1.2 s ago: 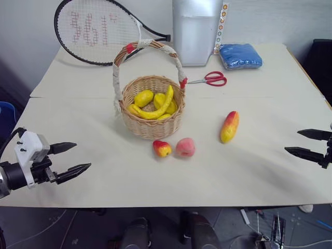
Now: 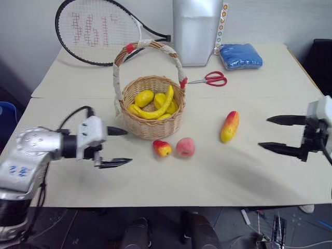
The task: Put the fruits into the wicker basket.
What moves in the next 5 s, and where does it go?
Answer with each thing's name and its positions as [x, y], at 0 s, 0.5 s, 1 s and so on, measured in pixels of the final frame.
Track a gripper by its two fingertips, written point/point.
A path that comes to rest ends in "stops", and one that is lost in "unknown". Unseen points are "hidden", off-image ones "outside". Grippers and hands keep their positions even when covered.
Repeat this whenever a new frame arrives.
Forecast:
small red-yellow pear: [162, 148] [162, 148] [163, 148] [160, 136] [154, 106] [153, 104] [150, 105] [148, 106] [145, 106] [147, 106] [149, 105]
pink peach: [185, 147] [186, 147] [186, 147] [187, 147] [188, 147] [188, 147] [186, 147] [185, 146] [181, 133] [170, 123] [159, 113]
left gripper: [128, 133]/[132, 160] [147, 138]/[149, 160] [157, 140]/[159, 156] [160, 129]/[164, 142] [152, 99]/[160, 113] [135, 100]/[144, 122] [110, 115]/[117, 143] [110, 119]/[118, 149] [108, 119]/[118, 147] [120, 114]/[129, 143] [131, 108]/[140, 138]
right gripper: [266, 120]/[258, 144] [246, 125]/[240, 153] [233, 128]/[228, 158] [223, 126]/[218, 157] [219, 118]/[211, 146] [215, 122]/[207, 148] [213, 131]/[204, 153] [193, 133]/[186, 152] [180, 123]/[172, 141] [212, 120]/[201, 138] [243, 117]/[231, 134]

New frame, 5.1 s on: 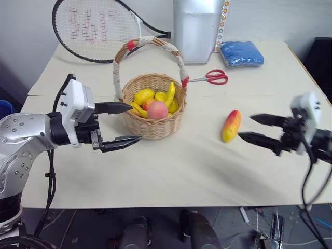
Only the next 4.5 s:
small red-yellow pear: [149, 105] [145, 106] [142, 106] [140, 106] [138, 106] [136, 106] [134, 106] [134, 106] [161, 96] [240, 99]
pink peach: [157, 110] [152, 111] [150, 111] [147, 111] [145, 112] [143, 112] [142, 113] [143, 113] [164, 103] [244, 105]
long red-yellow mango: [231, 126] [225, 124] [223, 122] [221, 121] [182, 108] [159, 100] [136, 92] [137, 92] [167, 81] [246, 84]
wicker basket with yellow fruits: [153, 99] [147, 99] [145, 99] [142, 100] [139, 100] [138, 100] [136, 101] [136, 100] [165, 92] [250, 94]
left gripper: [133, 107]/[143, 137] [134, 110]/[143, 140] [129, 109]/[140, 138] [125, 108]/[137, 136] [117, 104]/[131, 133] [117, 101]/[131, 130] [116, 98]/[131, 127] [120, 94]/[135, 123] [121, 98]/[136, 126] [134, 93]/[146, 122]
right gripper: [250, 117]/[237, 134] [249, 124]/[237, 137] [234, 121]/[224, 131] [220, 119]/[211, 125] [199, 101]/[186, 113] [194, 90]/[180, 103] [190, 79]/[174, 94] [167, 78]/[155, 85] [198, 79]/[193, 81] [290, 79]/[284, 82]

